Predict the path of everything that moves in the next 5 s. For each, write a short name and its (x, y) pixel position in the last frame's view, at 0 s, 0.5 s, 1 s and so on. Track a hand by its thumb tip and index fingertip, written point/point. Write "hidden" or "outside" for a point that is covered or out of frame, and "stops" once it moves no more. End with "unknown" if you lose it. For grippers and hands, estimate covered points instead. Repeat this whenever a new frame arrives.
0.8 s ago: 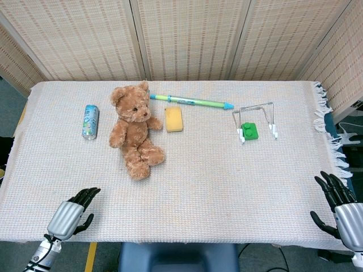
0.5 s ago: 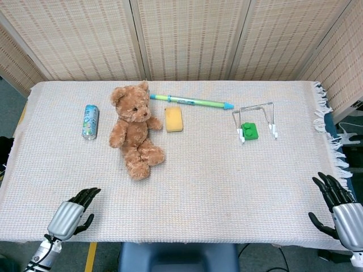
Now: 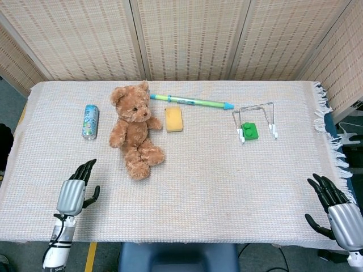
left robot hand: (98, 186)/(96, 159) (111, 164)/(103, 137) (121, 149)/(109, 124) (124, 148)/(114, 124) (126, 149)/(117, 126) (125, 150)/(117, 128) (124, 148)/(117, 127) (125, 149)/(120, 129) stops

